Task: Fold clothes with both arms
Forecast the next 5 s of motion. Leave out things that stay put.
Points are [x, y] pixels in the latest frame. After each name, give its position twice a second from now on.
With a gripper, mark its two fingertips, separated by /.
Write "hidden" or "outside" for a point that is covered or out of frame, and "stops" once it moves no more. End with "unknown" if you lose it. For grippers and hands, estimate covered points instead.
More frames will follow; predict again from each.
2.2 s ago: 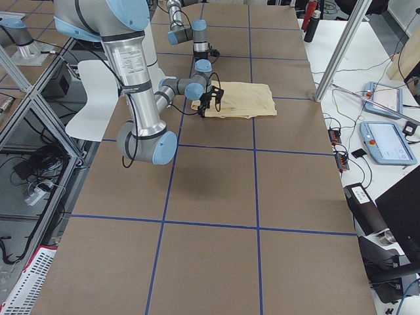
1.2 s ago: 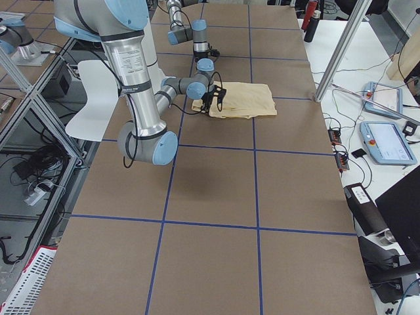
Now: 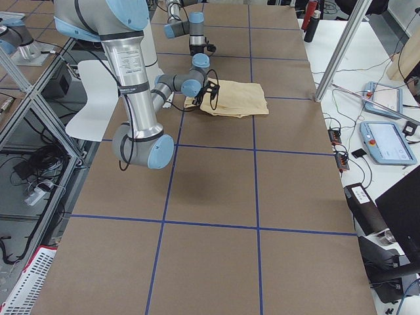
pale yellow shirt: [229, 98] [227, 99] [225, 99] [228, 100] [235, 99] [239, 100] stops
robot's left gripper: [198, 80]/[198, 80] [189, 82]/[189, 82] [193, 78]/[193, 78] [216, 69]/[216, 69] [238, 76]/[238, 76] [249, 79]/[249, 79] [253, 81]/[253, 81] [255, 79]/[257, 80] [258, 67]/[263, 70] [256, 54]/[261, 56] [257, 49]/[261, 52]
robot's right gripper: [199, 106]/[198, 106] [188, 107]/[188, 107] [194, 105]/[193, 106] [216, 98]/[216, 99] [240, 94]/[239, 94] [251, 104]/[251, 104] [252, 106]/[252, 106] [255, 102]/[254, 106] [260, 86]/[256, 98] [242, 77]/[239, 89] [233, 83]/[230, 93]

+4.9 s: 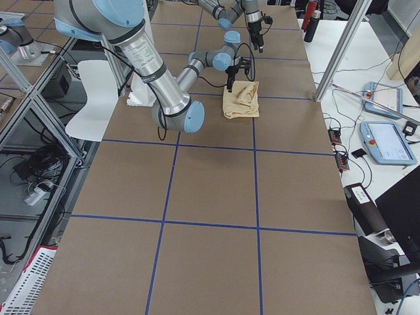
robot's left gripper: [256, 50]/[261, 53] [257, 48]/[262, 50] [257, 47]/[262, 49] [255, 45]/[260, 47] [251, 37]/[255, 39] [253, 19]/[254, 24] [256, 1]/[254, 7] outside outside outside outside
robot's right gripper: [233, 82]/[230, 92] [237, 87]/[235, 97] [252, 93]/[251, 103] [265, 92]/[266, 102] [273, 89]/[274, 100] [271, 103]/[273, 115] [267, 122]/[269, 136] [264, 141]/[269, 157] [255, 150]/[260, 167] [249, 160]/[253, 177] [246, 172]/[246, 191]

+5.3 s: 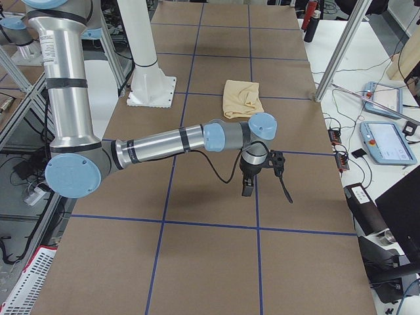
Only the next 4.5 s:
robot's left gripper: outside outside outside/[240, 0] outside/[240, 0] outside/[239, 0] stops
robot's right gripper: [245, 175]/[244, 195] [244, 178]/[242, 198] [238, 187]/[238, 209] [233, 193]/[233, 215] [228, 199]/[228, 221] [226, 201]/[227, 224] [227, 200]/[228, 223] [228, 200]/[228, 223] stops

